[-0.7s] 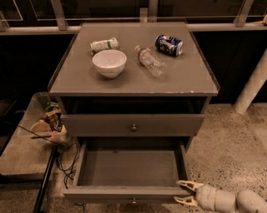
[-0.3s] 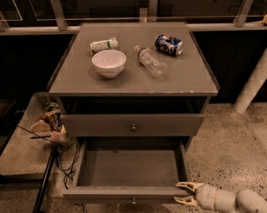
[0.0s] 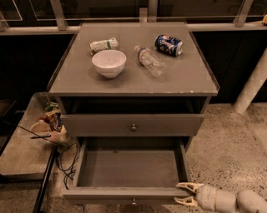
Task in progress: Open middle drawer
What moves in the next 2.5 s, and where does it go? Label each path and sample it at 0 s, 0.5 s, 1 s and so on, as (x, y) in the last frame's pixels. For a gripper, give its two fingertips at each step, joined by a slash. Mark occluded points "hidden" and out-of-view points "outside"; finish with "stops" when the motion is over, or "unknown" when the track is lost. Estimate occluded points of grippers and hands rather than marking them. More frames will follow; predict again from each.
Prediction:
robot gripper: (176, 186)/(174, 198) (179, 189)/(177, 198) (179, 190)/(177, 198) (179, 189)/(177, 198) (180, 186)/(178, 203) (185, 177)/(183, 211)

